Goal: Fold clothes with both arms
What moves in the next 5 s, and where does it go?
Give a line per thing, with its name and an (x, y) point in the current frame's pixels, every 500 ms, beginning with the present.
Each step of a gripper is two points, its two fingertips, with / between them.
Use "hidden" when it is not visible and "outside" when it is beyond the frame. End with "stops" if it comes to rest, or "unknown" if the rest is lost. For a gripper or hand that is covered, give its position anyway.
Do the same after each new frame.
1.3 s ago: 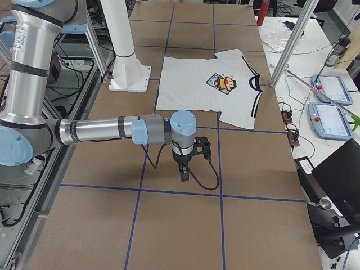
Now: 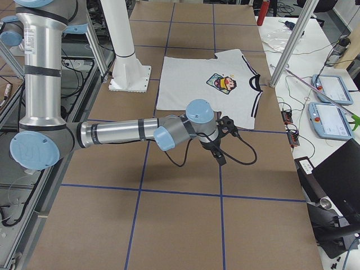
robot's right gripper: (211, 147)/(221, 163) (242, 129)/(252, 145) (251, 104)/(256, 118) (249, 109)/(252, 122) (249, 120)/(250, 130) (250, 122)/(251, 132) (251, 120)/(252, 129) (251, 122)/(252, 131) (252, 126)/(252, 128) (255, 120)/(255, 121) (251, 106)/(251, 106)

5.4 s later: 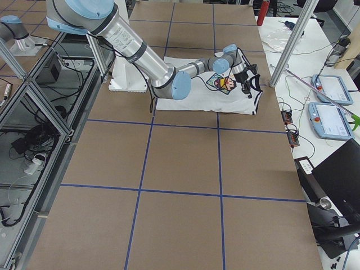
robot's left gripper: outside outside outside outside (230, 2)/(228, 6) (236, 25)/(236, 28) (238, 39)/(238, 42) (237, 47)/(237, 49) (236, 50)/(237, 53) (237, 51)/(237, 52) (238, 50)/(238, 50)
robot's right gripper: (250, 98)/(250, 98) (253, 93)/(253, 93) (253, 91)/(252, 94) (257, 79)/(258, 88) (258, 90)/(263, 104) (254, 112)/(261, 129) (253, 115)/(259, 132) stops

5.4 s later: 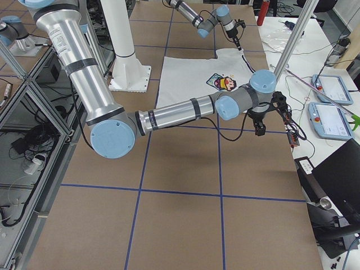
robot's left gripper: (240, 51)/(240, 51) (240, 63)/(240, 63) (240, 66)/(240, 67) (233, 61)/(234, 65) (218, 48)/(217, 52) (192, 45)/(191, 48) (174, 51)/(175, 53) (169, 56)/(170, 58) (168, 56)/(169, 58) stops
robot's right gripper: (251, 117)/(257, 133) (249, 118)/(255, 134) (248, 119)/(254, 136) (243, 112)/(248, 128) (213, 93)/(214, 106) (185, 85)/(182, 98) (170, 89)/(165, 102) (167, 89)/(162, 101) stops

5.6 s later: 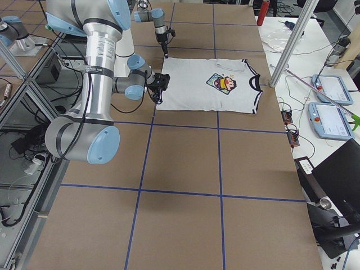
robot's left gripper: (166, 57)/(167, 59) (166, 58)/(166, 59) (166, 58)/(166, 60) (166, 58)/(166, 60) (166, 59)/(166, 59) (166, 59)/(166, 59) (167, 56)/(167, 56) (169, 54)/(169, 54) (170, 53)/(170, 53) stops
robot's right gripper: (166, 89)/(162, 101) (166, 89)/(162, 101) (166, 89)/(162, 101) (166, 89)/(162, 101) (166, 89)/(162, 101) (166, 89)/(162, 102) (166, 93)/(161, 103) (166, 97)/(160, 105) (163, 101)/(157, 109) stops

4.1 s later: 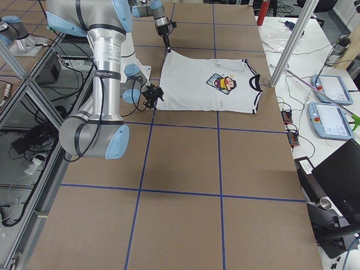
robot's left gripper: (170, 53)/(170, 53) (171, 53)/(171, 53) (171, 53)/(171, 53) (171, 53)/(171, 53) (170, 50)/(170, 50) (161, 33)/(161, 33) (174, 41)/(174, 41) (200, 42)/(200, 42) (218, 49)/(218, 49) (225, 53)/(225, 53) (227, 52)/(227, 52)
robot's right gripper: (163, 101)/(157, 109) (162, 102)/(156, 110) (162, 102)/(157, 109) (161, 106)/(160, 107) (161, 99)/(160, 99) (156, 77)/(156, 78) (172, 69)/(171, 70) (196, 75)/(195, 75) (211, 87)/(211, 87) (223, 95)/(222, 96) (228, 99)/(227, 100)

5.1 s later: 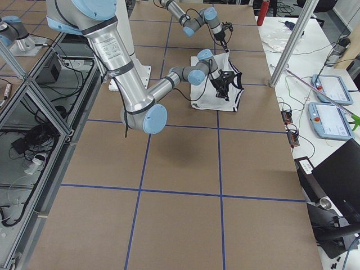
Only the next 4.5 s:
white printed T-shirt: (215, 83) (215, 83) (215, 84) (215, 84) (215, 84) (215, 84) (215, 84) (215, 84) (216, 79) (217, 73)
robot's left gripper: (227, 52)/(227, 52) (227, 53)/(227, 53) (226, 47)/(226, 52) (212, 44)/(211, 49) (199, 51)/(198, 55) (193, 57)/(193, 59) (193, 58)/(192, 60) (193, 59)/(193, 59) (193, 56)/(193, 56) (211, 44)/(211, 44)
robot's right gripper: (228, 100)/(228, 100) (230, 104)/(230, 104) (235, 96)/(231, 104) (235, 92)/(231, 102) (234, 91)/(231, 101) (234, 91)/(230, 101) (233, 90)/(230, 101) (232, 90)/(228, 101) stops

